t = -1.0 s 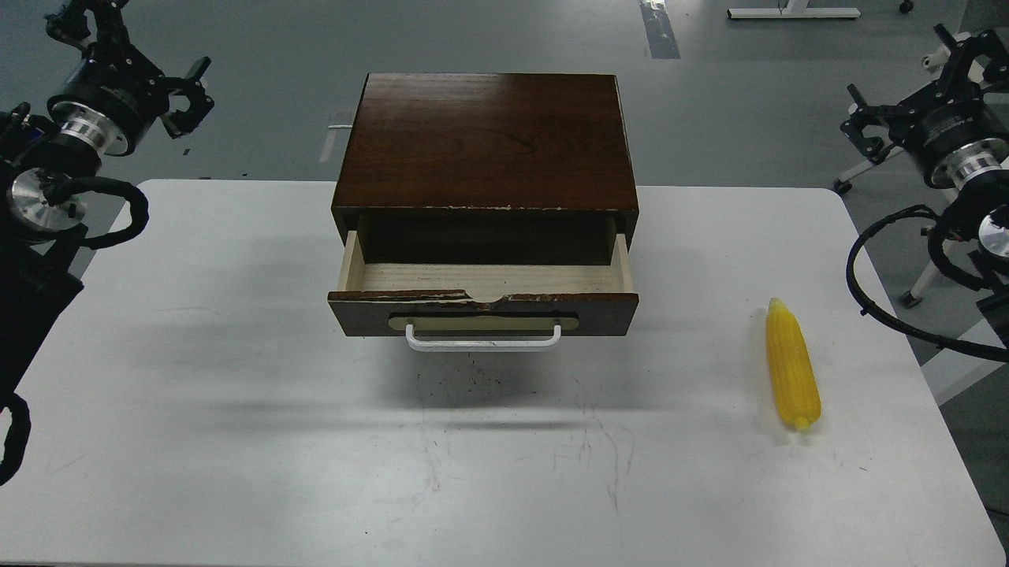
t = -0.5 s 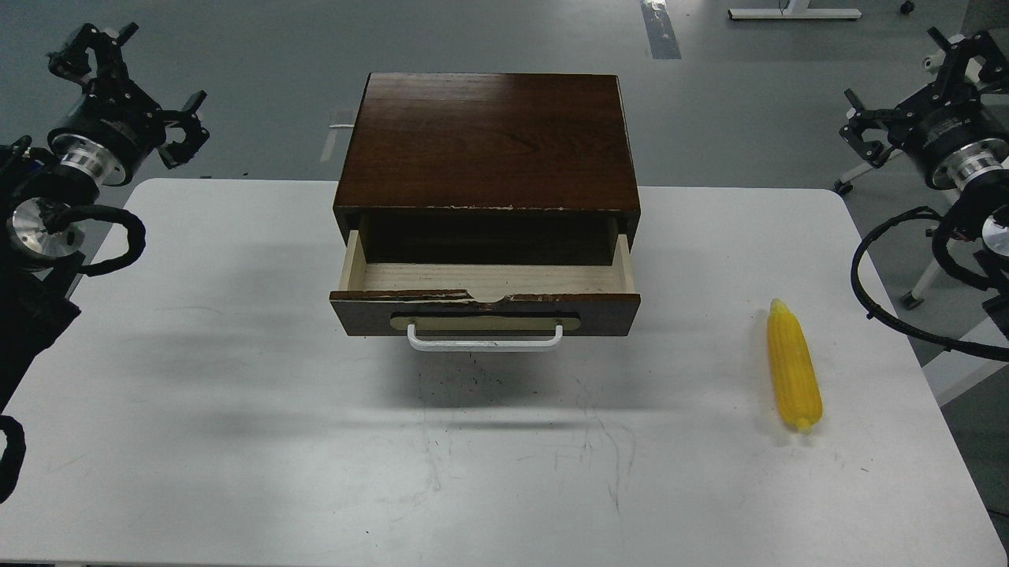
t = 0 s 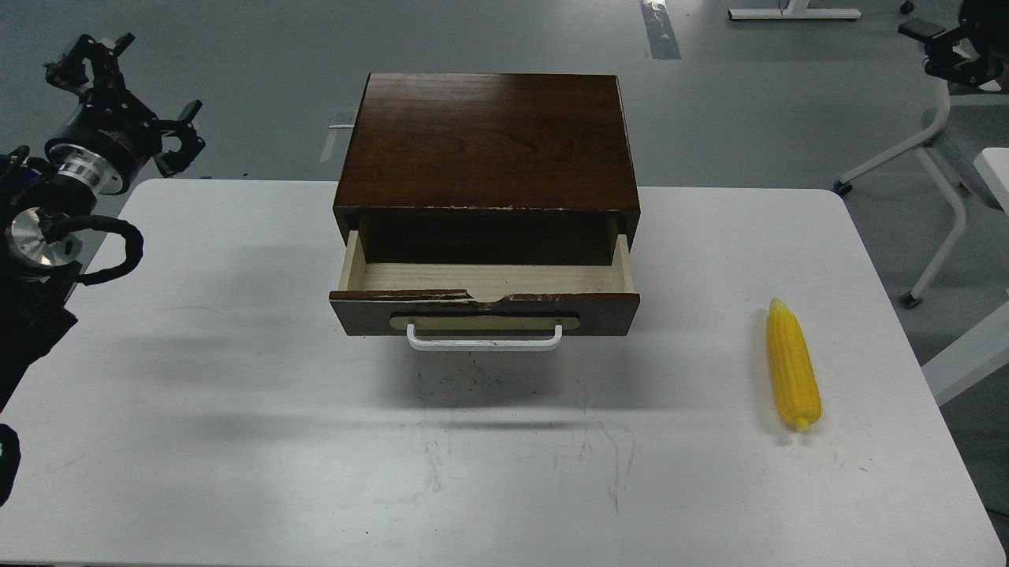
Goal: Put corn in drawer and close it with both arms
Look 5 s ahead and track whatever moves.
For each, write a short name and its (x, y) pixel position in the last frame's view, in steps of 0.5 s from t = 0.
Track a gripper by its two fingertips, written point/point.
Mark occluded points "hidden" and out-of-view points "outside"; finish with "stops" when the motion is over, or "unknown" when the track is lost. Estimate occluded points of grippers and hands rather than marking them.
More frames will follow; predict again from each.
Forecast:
yellow corn cob: (793, 365) (793, 365) (793, 365) (798, 367) (805, 291) (631, 148) (503, 181) (507, 238) (520, 274) stops
robot's left gripper: (119, 36)/(186, 95) (80, 18)/(152, 81) (61, 17)/(135, 80) (73, 31)/(144, 93) (66, 32)/(137, 94) (98, 31)/(156, 98) (76, 25)/(138, 93) (66, 26)/(129, 94) (56, 21)/(121, 89) outside/(160, 25) outside
robot's right gripper: outside/(913, 15) (800, 188)/(860, 208) (776, 348)/(826, 354) (795, 373)/(814, 375) (804, 313)/(808, 313) (700, 93)/(702, 92) (548, 196)/(549, 193) (542, 253)/(545, 228) (523, 266)/(531, 203) (528, 36)/(591, 9) outside

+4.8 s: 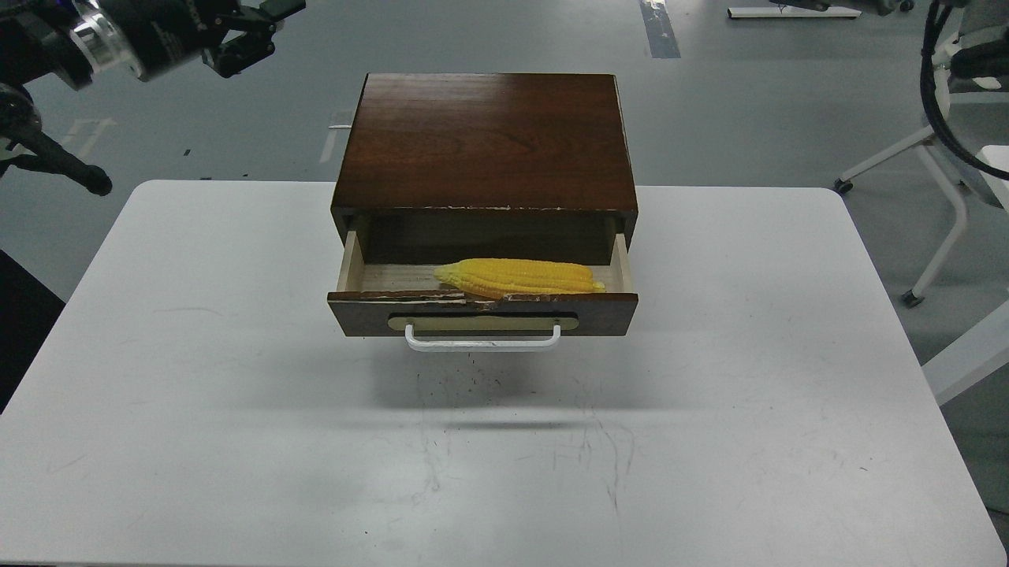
yellow corn cob: (522, 277) (522, 277) (522, 277) (522, 277) (522, 277) (520, 269) (517, 249) hidden hidden hidden hidden
wooden drawer with white handle: (486, 288) (486, 288) (486, 288) (486, 288) (486, 288) (484, 282) (483, 257) (486, 242) stops
robot's left gripper: outside (502, 137)/(502, 137) (509, 300)/(509, 300) (494, 345)/(494, 345) (479, 361)/(479, 361) (467, 342)/(467, 342) (441, 302)/(441, 302) (440, 281)/(440, 281) (455, 260)/(455, 260) (544, 199)/(518, 192) outside
robot's right gripper: outside outside/(905, 12) outside/(931, 99) outside/(949, 105) outside/(959, 102) outside/(959, 102) outside/(959, 102) outside/(957, 104) outside/(959, 106) outside/(961, 99) outside/(987, 51)

